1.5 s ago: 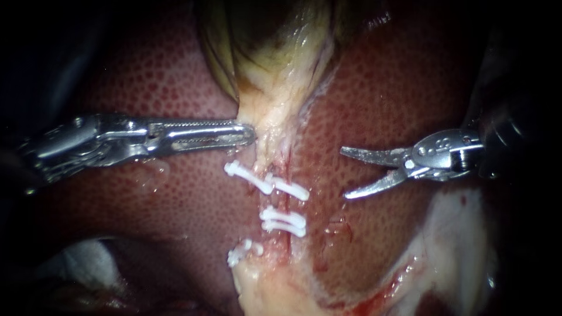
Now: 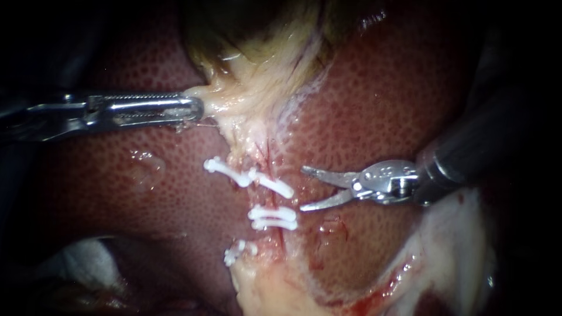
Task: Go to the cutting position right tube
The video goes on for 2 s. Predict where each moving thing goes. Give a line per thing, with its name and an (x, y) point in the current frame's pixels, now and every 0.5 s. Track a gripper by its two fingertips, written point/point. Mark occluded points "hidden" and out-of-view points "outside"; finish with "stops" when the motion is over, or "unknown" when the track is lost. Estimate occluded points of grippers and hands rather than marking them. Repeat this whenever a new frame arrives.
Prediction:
right gripper: (302, 169)/(300, 209) (269, 185)/(265, 223) (258, 190)/(257, 227) (239, 190)/(241, 225) (226, 193)/(230, 228)

